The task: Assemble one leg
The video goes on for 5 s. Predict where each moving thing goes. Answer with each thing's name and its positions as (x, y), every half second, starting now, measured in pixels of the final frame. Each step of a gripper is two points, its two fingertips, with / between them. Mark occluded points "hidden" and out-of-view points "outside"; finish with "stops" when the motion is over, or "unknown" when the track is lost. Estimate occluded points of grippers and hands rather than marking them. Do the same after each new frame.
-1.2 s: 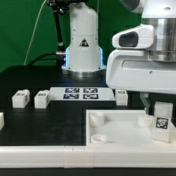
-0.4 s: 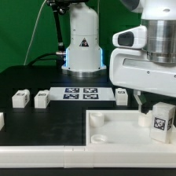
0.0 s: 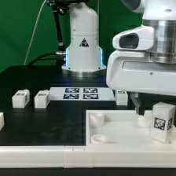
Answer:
white tagged table leg: (163, 123) (163, 123) (163, 123) (160, 123) (159, 124) stops
gripper: (145, 115)/outside (147, 118)/outside (149, 121)/outside (156, 119)/(170, 117) (151, 119)/(168, 121) (151, 118)/(166, 122) (143, 117)/outside (144, 120)/outside (145, 123)/outside (152, 122)/(170, 118) (154, 121)/(171, 120)

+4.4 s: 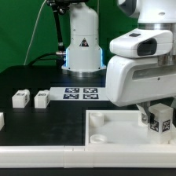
white tagged table leg: (161, 124) (161, 124) (161, 124) (161, 124) (162, 124) (162, 124) (162, 124) (161, 124) (161, 124) (159, 124) (152, 123)
white square tabletop: (131, 131) (132, 131) (132, 131) (132, 131) (132, 131) (132, 131) (132, 131) (131, 131) (131, 131) (130, 130) (122, 128)
gripper: (148, 123)/(173, 117) (154, 121)/(170, 120) (152, 119)/(169, 121) (146, 118)/(174, 123) (143, 119)/outside (144, 121)/outside (148, 124)/(173, 117) (152, 123)/(168, 118) (153, 122)/(167, 120) (153, 120)/(170, 122) (146, 118)/(163, 123)

